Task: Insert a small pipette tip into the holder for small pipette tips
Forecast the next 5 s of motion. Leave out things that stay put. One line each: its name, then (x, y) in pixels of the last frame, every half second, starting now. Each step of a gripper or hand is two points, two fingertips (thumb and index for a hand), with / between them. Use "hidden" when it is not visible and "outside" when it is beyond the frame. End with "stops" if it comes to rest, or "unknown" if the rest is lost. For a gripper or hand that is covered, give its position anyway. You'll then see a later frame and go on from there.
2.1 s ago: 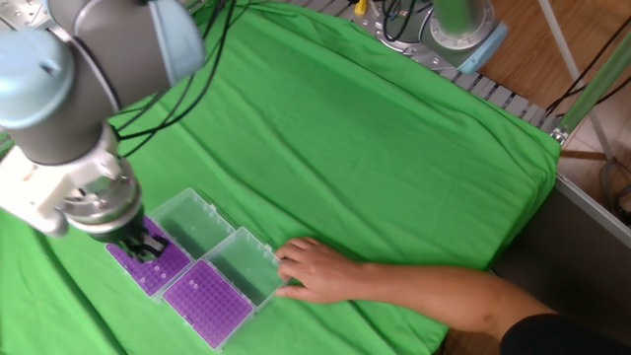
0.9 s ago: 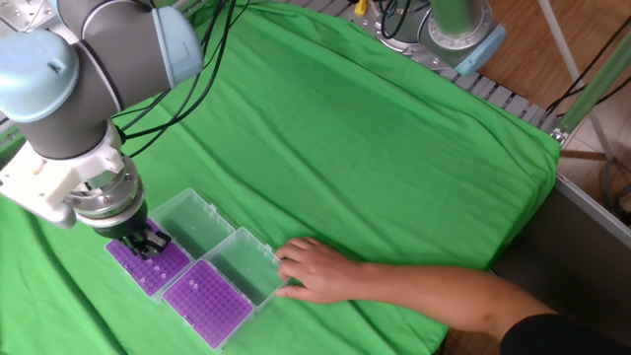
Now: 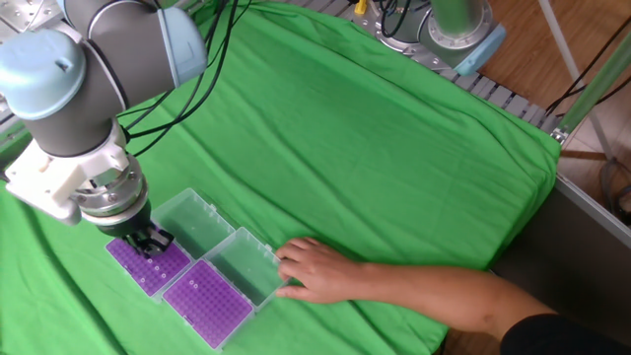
clear tip box with purple rack: (171, 243) (171, 243) (170, 243) (170, 242) (171, 241) (172, 240) (172, 240) (172, 240) (172, 240) (164, 234) (151, 224)
clear tip box with purple rack: (227, 286) (227, 286) (227, 286) (227, 286) (227, 286) (227, 286) (227, 286) (227, 286) (227, 286) (218, 280) (203, 270)
small clear pipette tip: (143, 256) (143, 256) (143, 257) (143, 253) (144, 247) (144, 242) (134, 232) (129, 229) (123, 227) (127, 233) (135, 244)
human hand: (275, 292)/(279, 273) (275, 292)/(279, 273) (275, 292)/(279, 273) (275, 292)/(279, 273) (275, 292)/(279, 273) (275, 292)/(279, 273) (275, 292)/(279, 273) (275, 292)/(279, 273) (275, 292)/(279, 273) (266, 286)/(270, 267) (250, 276)/(255, 258)
gripper: (153, 255)/(144, 250) (152, 256)/(145, 252) (146, 253)/(146, 253) (145, 249)/(144, 248) (145, 243)/(144, 242) (147, 233)/(146, 233) (137, 224)/(136, 223) (128, 219)/(128, 219) (125, 219)/(124, 219) (122, 218)/(122, 218) (139, 234)/(138, 234)

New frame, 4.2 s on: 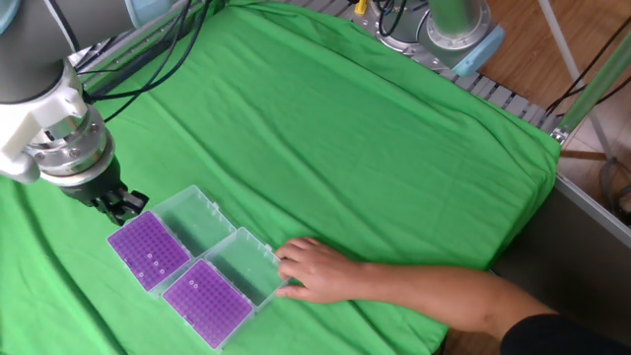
clear tip box with purple rack: (172, 240) (159, 230) (146, 221) (135, 213) stops
clear tip box with purple rack: (227, 286) (212, 276) (196, 266) (184, 257) stops
small clear pipette tip: (122, 227) (130, 238) (138, 249) (145, 257) (147, 262) (149, 262) stops
human hand: (275, 292)/(279, 273) (260, 282)/(264, 264) (244, 271)/(249, 254) (232, 263)/(238, 247) stops
gripper: (124, 219)/(123, 219) (125, 220)/(124, 220) (144, 238)/(144, 237) (148, 249)/(147, 248) (149, 256)/(149, 256) (151, 256)/(150, 256) (152, 257)/(152, 256) (154, 259)/(153, 259) (157, 263)/(152, 260) (161, 262)/(148, 257) (151, 255)/(138, 251)

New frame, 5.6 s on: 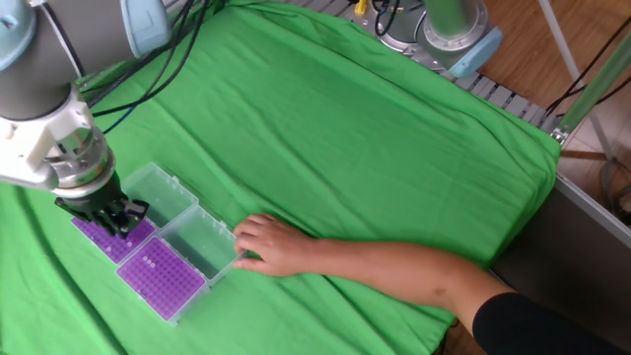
small clear pipette tip: hidden (116, 232) (116, 232) (116, 232) (116, 234) (114, 233) (113, 231) (113, 231) (132, 253) (138, 262) (144, 270)
gripper: (130, 236)/(117, 233) (127, 230)/(113, 228) (125, 231)/(111, 229) (124, 234)/(111, 232) (120, 235)/(115, 234) (116, 231)/(115, 231) (113, 227)/(113, 227) (116, 226)/(115, 226) (134, 248)/(134, 248) (150, 267)/(149, 266) (151, 271)/(150, 271)

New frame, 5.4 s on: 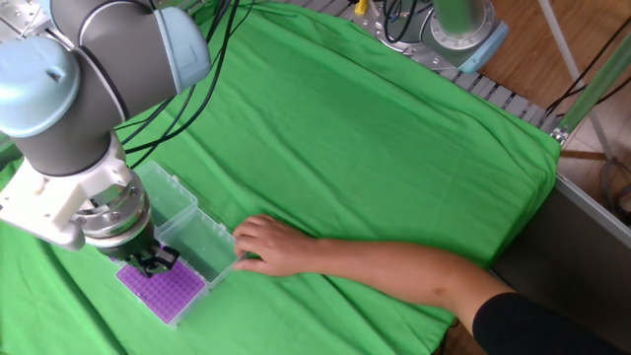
gripper: (152, 272)/(152, 271) (155, 272)/(154, 272) (156, 273)/(155, 273) (164, 275)/(150, 271) (159, 268)/(147, 265) (142, 251)/(131, 248) (132, 238)/(121, 236) stops

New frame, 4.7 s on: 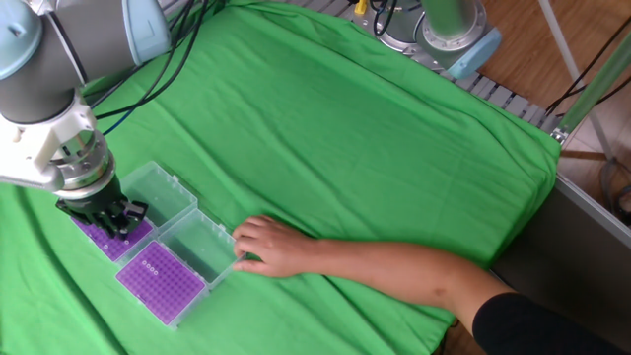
clear tip box with purple rack: (134, 212) (134, 212) (134, 211) (134, 211) (133, 208) (132, 211) (129, 218) (126, 221) stops
small clear pipette tip: (120, 236) (120, 236) (120, 236) (119, 235) (116, 231) (115, 231) (112, 238) (110, 242) (110, 239) (110, 236) (118, 249)
human hand: (233, 266)/(236, 251) (233, 266)/(236, 251) (233, 266)/(236, 251) (233, 266)/(236, 251) (233, 266)/(236, 251) (219, 255)/(218, 240) (183, 227)/(175, 211) (153, 236)/(131, 227) (153, 232)/(130, 227) (154, 236)/(128, 231) (167, 239)/(159, 232)
gripper: (129, 237)/(116, 235) (128, 239)/(116, 236) (126, 238)/(119, 237) (121, 235)/(120, 234) (119, 229)/(118, 228) (118, 227)/(117, 227) (115, 236)/(115, 236) (114, 239)/(113, 239) (112, 233)/(112, 233) (113, 231)/(112, 231) (121, 245)/(120, 245)

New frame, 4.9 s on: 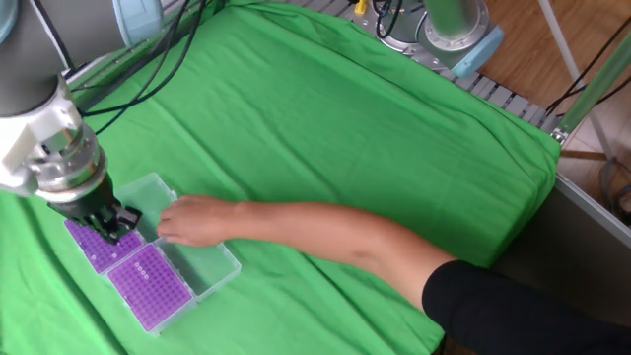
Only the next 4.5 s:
small clear pipette tip: (115, 245) (128, 268) (135, 281) (139, 287) (142, 288) (144, 288) (144, 288) (145, 287) (145, 286) (151, 285)
gripper: (118, 240)/(117, 240) (131, 261)/(130, 260) (139, 275)/(138, 275) (143, 281)/(142, 281) (146, 282)/(145, 282) (146, 282)/(146, 282) (146, 283)/(146, 283) (148, 285)/(143, 283) (152, 283)/(138, 279) (144, 270)/(130, 266)

